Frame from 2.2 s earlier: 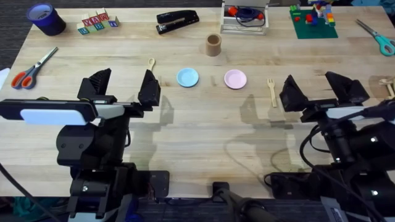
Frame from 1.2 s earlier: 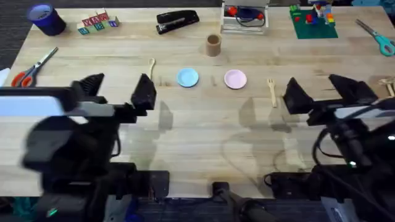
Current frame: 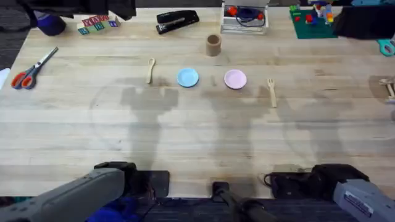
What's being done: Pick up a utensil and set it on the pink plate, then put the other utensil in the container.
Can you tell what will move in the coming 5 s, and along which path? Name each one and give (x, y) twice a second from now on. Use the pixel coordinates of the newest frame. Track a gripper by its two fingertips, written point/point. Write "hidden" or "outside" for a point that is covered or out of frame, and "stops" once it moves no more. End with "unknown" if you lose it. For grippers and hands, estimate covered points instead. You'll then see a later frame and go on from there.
robot's left gripper: (72, 13)/(122, 13) (63, 5)/(116, 5) (70, 21)/(120, 20) (112, 59)/(146, 56) (126, 68)/(155, 67) (135, 67)/(161, 67) (139, 69)/(163, 70) (139, 69)/(163, 69) (140, 69)/(164, 69) (154, 68)/(156, 68) (153, 75)/(153, 75)
robot's right gripper: (338, 21)/(388, 21) (327, 19)/(372, 20) stops

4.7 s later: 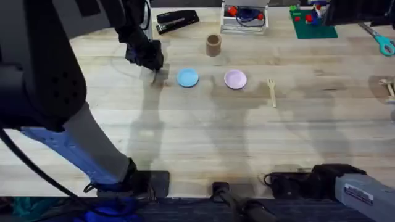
small wooden spoon: (154, 71) (150, 68) (167, 66) (183, 64) (185, 71) (185, 75) (186, 78) stops
robot's left gripper: (155, 68)/(155, 68) (151, 66)/(151, 66) (166, 53)/(166, 53) (186, 58)/(186, 58) (187, 67)/(187, 67) (187, 70)/(187, 70) (185, 74)/(190, 74) (178, 75)/(195, 78) (174, 52)/(203, 56) (169, 40)/(199, 45) (163, 38)/(194, 46)

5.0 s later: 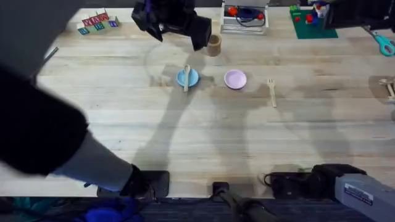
robot's left gripper: (163, 38)/(194, 46) (154, 27)/(190, 37) (181, 50)/(206, 67) (188, 56)/(209, 74) (185, 56)/(206, 73) stops
robot's right gripper: (327, 23)/(372, 24) (327, 23)/(372, 24) (327, 23)/(372, 24) (327, 23)/(372, 24) (326, 26)/(371, 27) (303, 49)/(340, 50) (279, 78)/(309, 79) (272, 84)/(300, 85) (264, 93)/(290, 93) (260, 93)/(286, 92) (260, 92)/(286, 91)

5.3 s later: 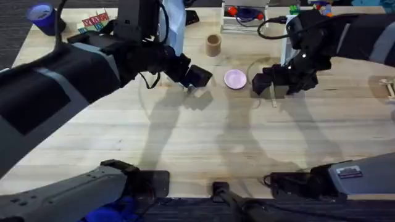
small wooden fork: (272, 93) (273, 92) (275, 73) (277, 54) (280, 35) hidden hidden hidden hidden (244, 8) (232, 9)
robot's right gripper: (260, 91)/(286, 91) (269, 86)/(274, 86) (273, 85)/(273, 85) (274, 86)/(274, 86) (278, 28)/(278, 28) outside outside outside outside outside (234, 1)/(234, 1)

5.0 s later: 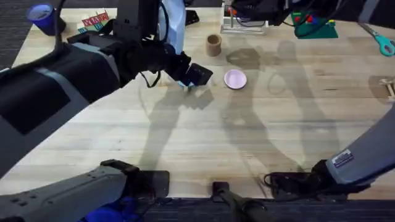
small wooden fork: (232, 9) (227, 11) (223, 13) (220, 15) (217, 18) (214, 20) (213, 24) (212, 28) (209, 36) (208, 39) (208, 39)
robot's right gripper: (234, 1)/(234, 1) (228, 2)/(228, 2) (224, 3)/(224, 3) (221, 9)/(221, 9) (214, 17)/(214, 17) (214, 17)/(214, 17) (213, 20)/(213, 19) (212, 24)/(212, 24) (212, 31)/(212, 23) (211, 35)/(213, 10) (213, 0)/outside

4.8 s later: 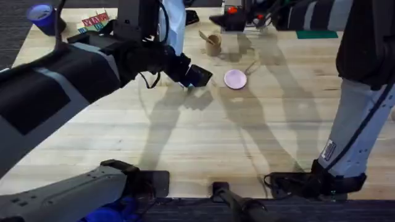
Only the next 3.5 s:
robot's right gripper: (211, 14)/outside outside outside outside outside outside (282, 3)/outside (296, 34)/(332, 20)

